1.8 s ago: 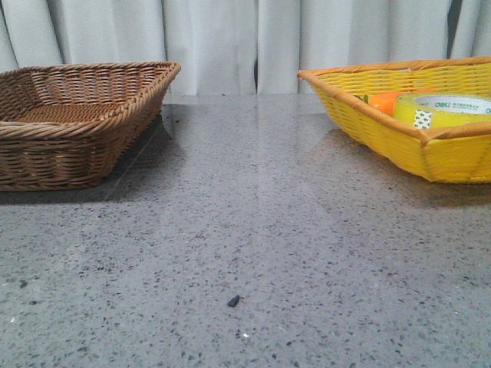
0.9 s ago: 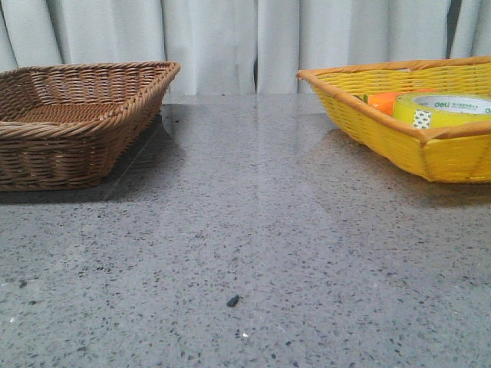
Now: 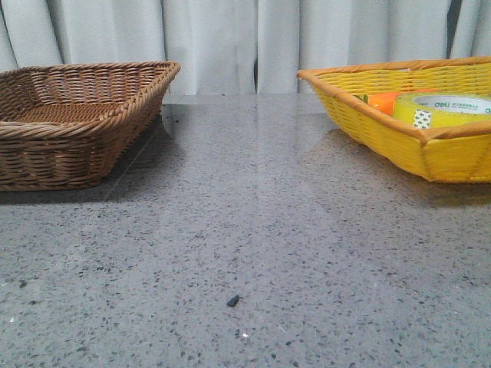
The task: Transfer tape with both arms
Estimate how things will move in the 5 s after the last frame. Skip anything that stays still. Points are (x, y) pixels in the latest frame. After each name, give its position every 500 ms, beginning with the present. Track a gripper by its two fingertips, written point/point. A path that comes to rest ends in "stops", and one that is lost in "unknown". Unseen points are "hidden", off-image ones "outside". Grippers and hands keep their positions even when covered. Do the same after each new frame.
yellow tape roll: (447, 127) (447, 127) (447, 127) (447, 127) (448, 127) (445, 91) (440, 38) hidden (268, 121) (264, 132) (264, 132)
right black gripper: outside outside outside outside outside (380, 61)/(424, 67) (380, 31)/(401, 26) outside outside outside outside

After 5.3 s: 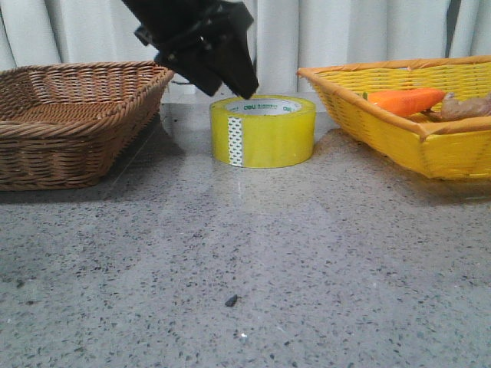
yellow tape roll: (264, 132) (277, 116) (155, 105) (32, 95) (26, 108) (21, 120) stops
left black gripper: (211, 95)/(249, 98) (235, 102)/(255, 102) outside outside outside outside outside outside outside outside outside

